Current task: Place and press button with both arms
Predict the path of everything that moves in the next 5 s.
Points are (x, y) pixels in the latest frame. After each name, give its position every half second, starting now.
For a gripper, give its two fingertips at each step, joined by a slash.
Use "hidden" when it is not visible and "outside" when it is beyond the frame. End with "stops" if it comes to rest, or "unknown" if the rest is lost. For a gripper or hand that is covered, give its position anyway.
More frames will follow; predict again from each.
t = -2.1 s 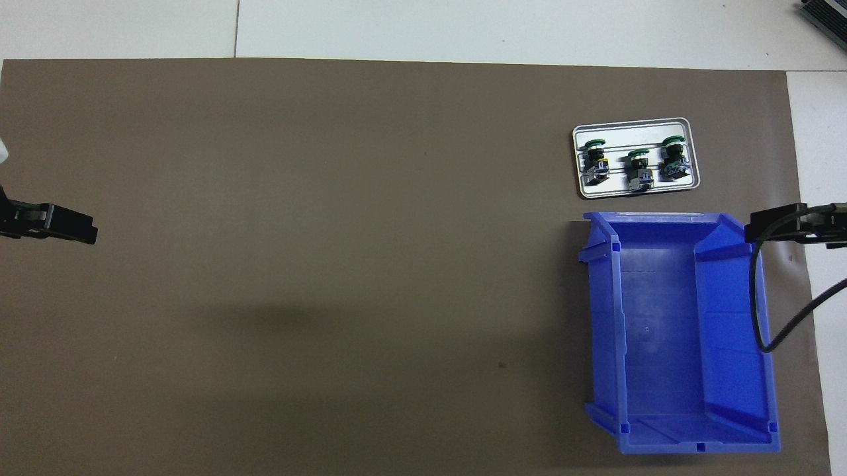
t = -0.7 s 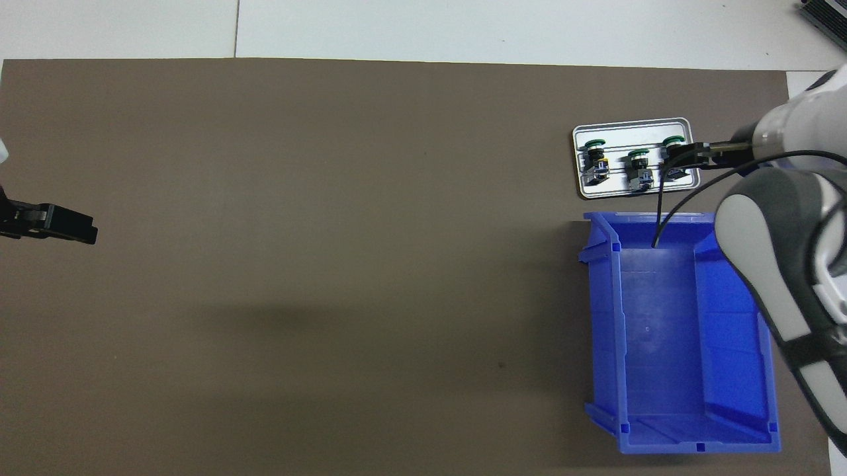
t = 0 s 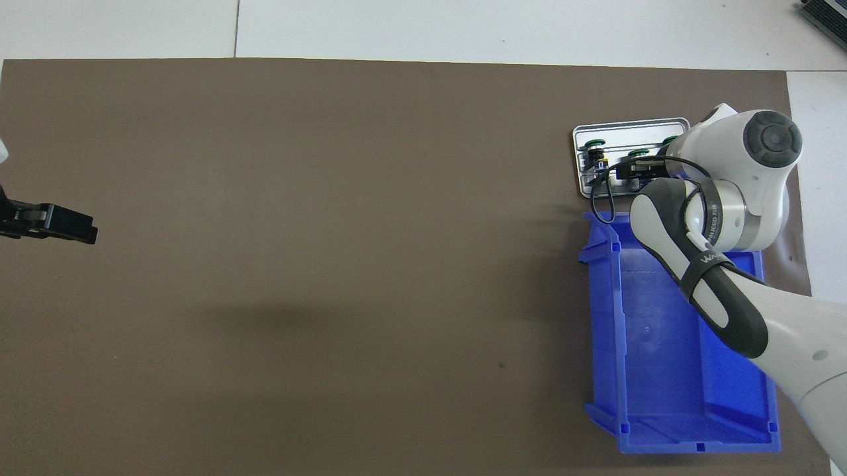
green push button: (639, 171) (644, 159) (648, 149) hidden hidden hidden hidden (327, 275) stops
robot's left gripper: (86, 234)/(14, 229) (86, 234)/(14, 229) (86, 234)/(14, 229) (86, 234)/(14, 229) (86, 234)/(14, 229) (86, 234)/(14, 229) (86, 234)/(14, 229) (98, 234)/(28, 227) (146, 226)/(81, 204) (229, 256)/(190, 209) (286, 289)/(273, 239)
robot's right gripper: (664, 172)/(622, 174) (645, 171)/(627, 173) (660, 144)/(644, 141) (596, 142)/(584, 127) (410, 217)/(407, 198) (329, 268)/(329, 251) (324, 279)/(324, 263) (330, 301)/(325, 260) (400, 274)/(377, 223) (545, 206)/(502, 165) (686, 167)/(629, 143)

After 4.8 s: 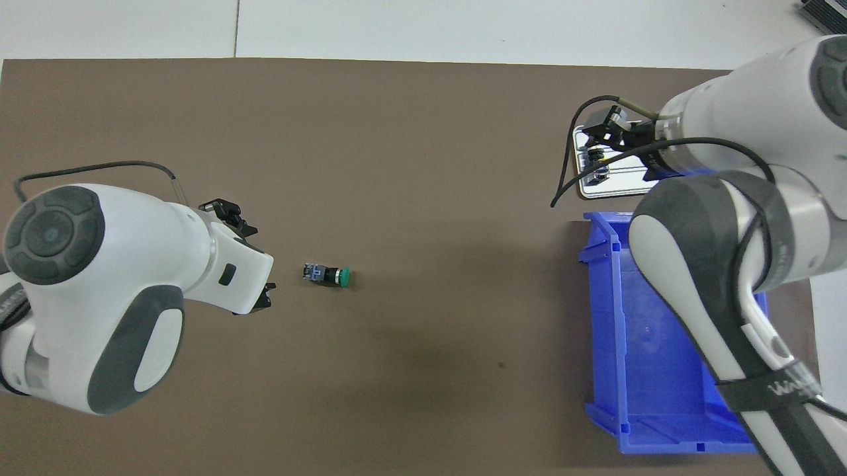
robot's left gripper: (266, 282)/(248, 231) (314, 299)/(305, 253) (329, 297)/(321, 252) (333, 302)/(323, 258) (345, 301)/(335, 258) (350, 297)/(340, 256) (348, 280)/(343, 264) (346, 270)/(346, 270) (349, 257)/(349, 257) (347, 260)/(347, 260) (335, 247)/(335, 247)
robot's right gripper: (646, 173)/(594, 142) (751, 180)/(686, 161) outside/(786, 195) outside/(783, 207) (841, 218)/(767, 212) (832, 219)/(758, 214) stops

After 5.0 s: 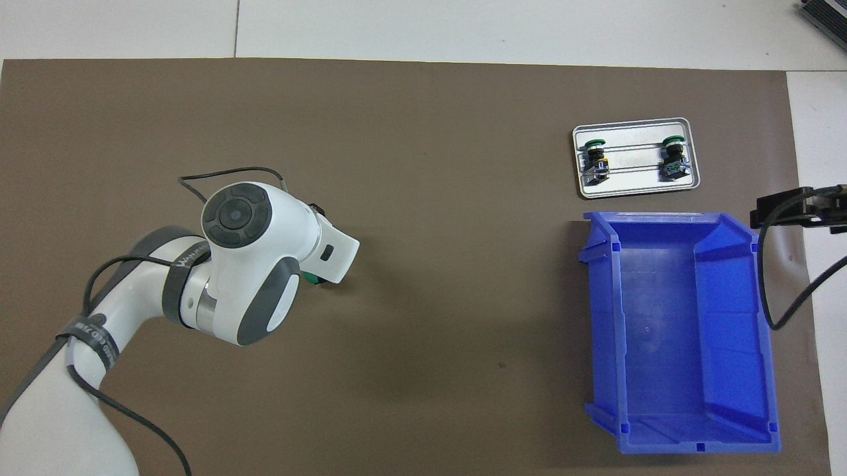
robot's left gripper: (331, 245)/(331, 245) (301, 236)/(291, 218) (329, 267)/(302, 251) (312, 290)/(302, 287) (315, 279)/(315, 279) (317, 275)/(317, 275) (317, 272)/(317, 272) (317, 274)/(317, 274) (318, 263)/(308, 262) (239, 210)/(199, 213) (142, 202)/(69, 208)

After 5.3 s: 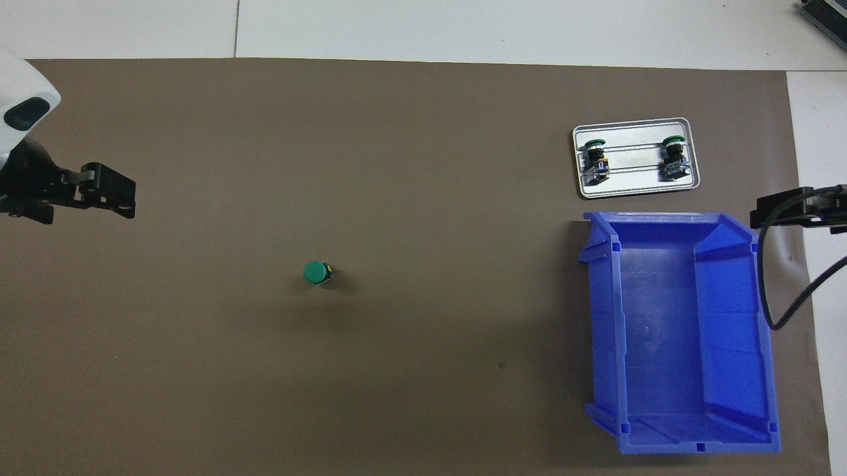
green push button: (319, 272) (319, 272) (319, 272) hidden hidden hidden hidden hidden hidden (698, 260) (681, 275)
robot's left gripper: (126, 209)/(48, 215) (139, 203)/(64, 208) (129, 194)/(57, 202) (123, 191)/(53, 203) stops
robot's right gripper: (832, 225)/(757, 220) (776, 217)/(704, 217) (540, 234)/(477, 225) (377, 268)/(326, 262) (348, 266)/(298, 263) (338, 272)/(301, 273) (332, 270)/(312, 270) (409, 218)/(386, 216) (640, 218)/(615, 218) (731, 274)/(710, 274) (685, 276)/(666, 276)

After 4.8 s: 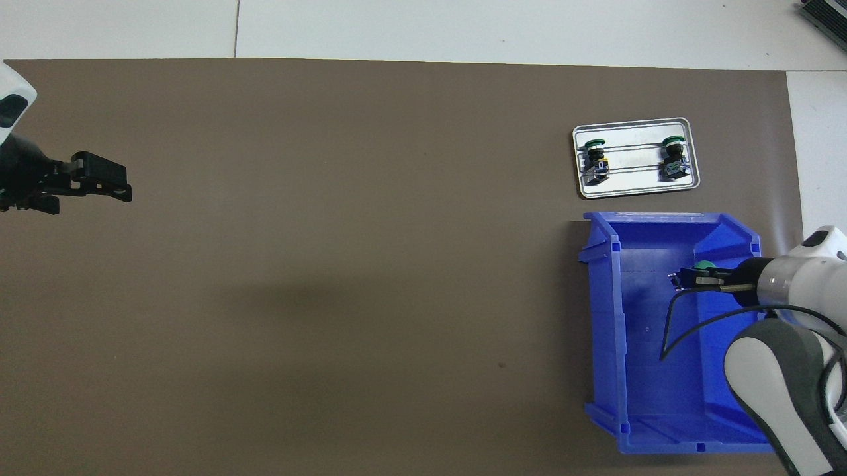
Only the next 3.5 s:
green push button: (693, 274) (665, 279) (645, 285) stops
robot's right gripper: (704, 275)/(684, 274) (659, 284)/(640, 283) (681, 275)/(635, 272) (782, 250)/(725, 244) outside/(798, 224) (834, 233)/(760, 225) (826, 232)/(752, 226) (828, 233)/(754, 226)

